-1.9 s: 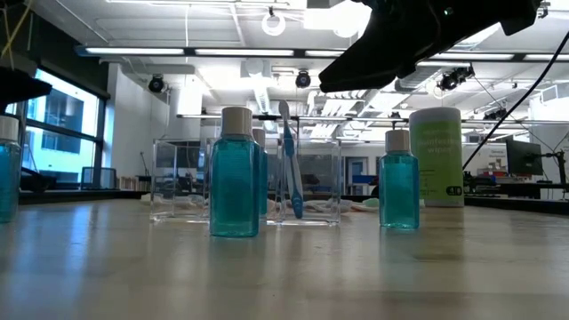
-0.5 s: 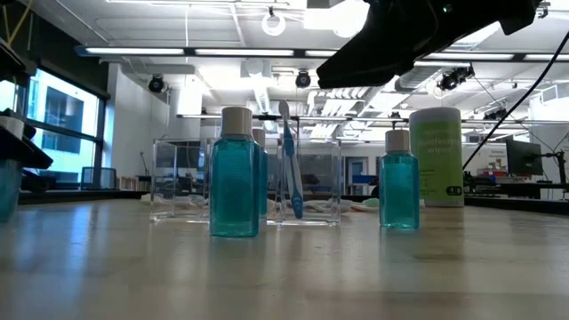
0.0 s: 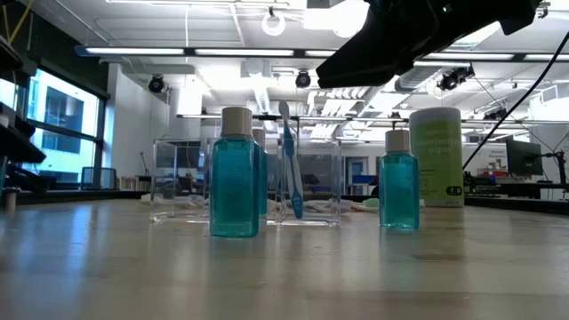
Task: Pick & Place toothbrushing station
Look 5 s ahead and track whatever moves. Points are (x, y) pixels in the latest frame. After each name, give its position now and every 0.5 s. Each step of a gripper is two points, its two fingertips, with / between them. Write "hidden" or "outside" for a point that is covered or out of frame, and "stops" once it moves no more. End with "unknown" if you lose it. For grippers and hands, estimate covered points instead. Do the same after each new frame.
blue mouthwash bottle: (1, 160) (78, 67) (192, 53) (232, 105) (240, 131) (247, 155) hidden hidden hidden hidden hidden
robot's left gripper: (36, 144)/(25, 139) (133, 38)/(124, 29) (236, 30)/(232, 24) (269, 88)/(267, 84) (272, 99)/(269, 95) (275, 128)/(272, 125) (279, 124)/(275, 118) (291, 62)/(289, 53) (232, 60)/(229, 52) (209, 78)/(206, 70) (210, 76)/(205, 66)
robot's right gripper: (316, 75)/(318, 84) (315, 73)/(318, 82) (315, 73)/(318, 83) (318, 79)/(320, 87) (318, 81)/(320, 89) (319, 81)/(320, 89) (320, 82)/(321, 90) (319, 82)/(321, 89) (390, 133)/(396, 134) (390, 177)/(399, 180) (378, 204)/(389, 201)

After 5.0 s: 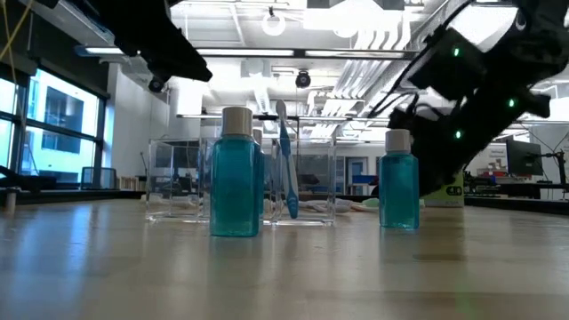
orange and white toothbrush: (349, 207) (356, 187) (364, 167) (368, 113) (366, 31) hidden hidden hidden (238, 0) (210, 2) (193, 11)
robot's left gripper: (209, 75)/(204, 65) (192, 52)/(182, 38) (188, 46)/(176, 31) (193, 39)/(181, 22) outside outside outside outside outside (247, 7)/outside (251, 14)/(252, 11)
robot's right gripper: (378, 208)/(389, 205) (374, 223)/(380, 220) (378, 204)/(378, 204) (371, 113)/(371, 113) (378, 18)/(378, 18) outside outside outside outside outside outside

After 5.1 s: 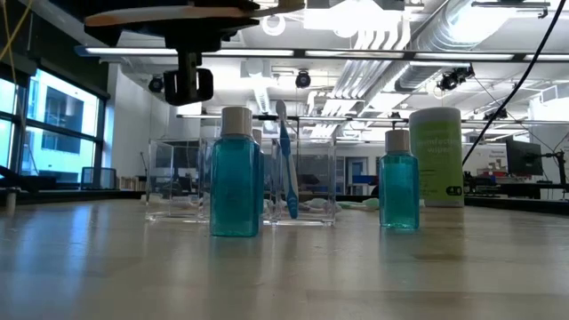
orange and white toothbrush: (194, 12) (194, 13) (194, 23) (192, 32) (208, 91) (206, 98) (204, 105) (203, 128) (209, 157) stops
robot's left gripper: (252, 13)/(252, 10) (253, 11)/(253, 9) (231, 9)/(231, 7) (210, 11)/(210, 10) (223, 64)/(224, 63) (228, 86)/(228, 85) (221, 84)/(221, 83) (220, 100)/(219, 97) (215, 105)/(216, 96) (215, 98)/(216, 79) (216, 92)/(216, 72)
robot's right gripper: outside outside outside (361, 37)/(369, 33) (351, 55)/(359, 52) (342, 55)/(350, 53) (338, 56)/(346, 55) (332, 57)/(340, 56) (331, 59)/(340, 57) (368, 47)/(373, 53) (414, 153)/(423, 151)

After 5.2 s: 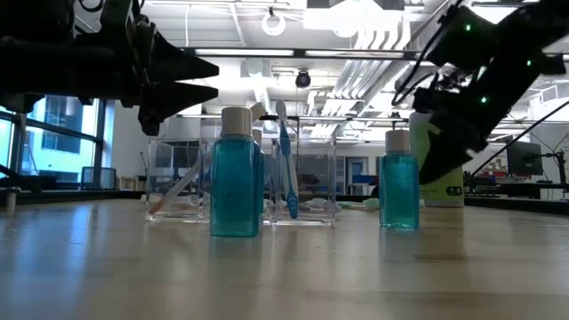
green and white toothbrush: (365, 205) (365, 205) (365, 205) (365, 205) (365, 205) (365, 205) (363, 203) (357, 175) (349, 135) hidden hidden
robot's left gripper: (216, 91)/(216, 71) (215, 90)/(216, 70) (216, 88)/(215, 68) (214, 85)/(212, 64) (213, 84)/(211, 63) (213, 84)/(211, 63) (213, 84)/(211, 63) (213, 84)/(211, 63) (210, 59)/(206, 34) (204, 5)/outside (200, 4)/outside
robot's right gripper: (415, 182)/(422, 181) (424, 203)/(427, 199) (422, 200)/(426, 198) (414, 197)/(420, 197) (404, 210)/(411, 209) (389, 221)/(394, 220) (389, 217)/(389, 217) (373, 180)/(373, 180) (374, 92)/(374, 92) (365, 5)/(365, 5) outside

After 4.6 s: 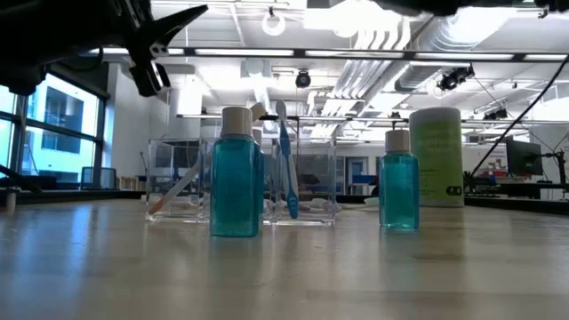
green and white toothbrush: hidden hidden hidden (178, 6) (181, 15) (186, 28) (179, 24) (160, 4) hidden hidden (147, 1)
robot's left gripper: (205, 6)/outside (197, 10)/outside (177, 16)/outside (183, 17)/outside (193, 32)/(192, 5) (192, 32)/(192, 28) (188, 6)/(187, 1) outside outside outside outside
robot's right gripper: outside outside outside (223, 14)/(222, 14) (227, 23)/(227, 22) (228, 23)/(226, 19) outside (311, 10)/outside outside outside outside

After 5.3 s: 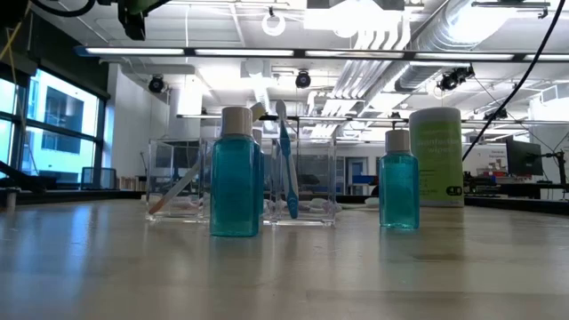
green and white toothbrush: (147, 2) (221, 9) (314, 43) (309, 103) (301, 118) (293, 134) (287, 147) stops
robot's left gripper: outside outside outside (198, 5)/outside (194, 8)/outside outside (209, 57)/(217, 57) (196, 147)/(199, 145) (175, 167)/(176, 165) (165, 175)/(165, 174) (151, 202)/(153, 203)
robot's right gripper: outside outside (313, 15)/(313, 16) (300, 86)/(300, 86) (296, 96)/(298, 102) (325, 47)/(323, 63) (328, 45)/(326, 62) (336, 57)/(332, 71) (340, 79)/(335, 89) (329, 69)/(326, 81) (325, 64)/(322, 77)

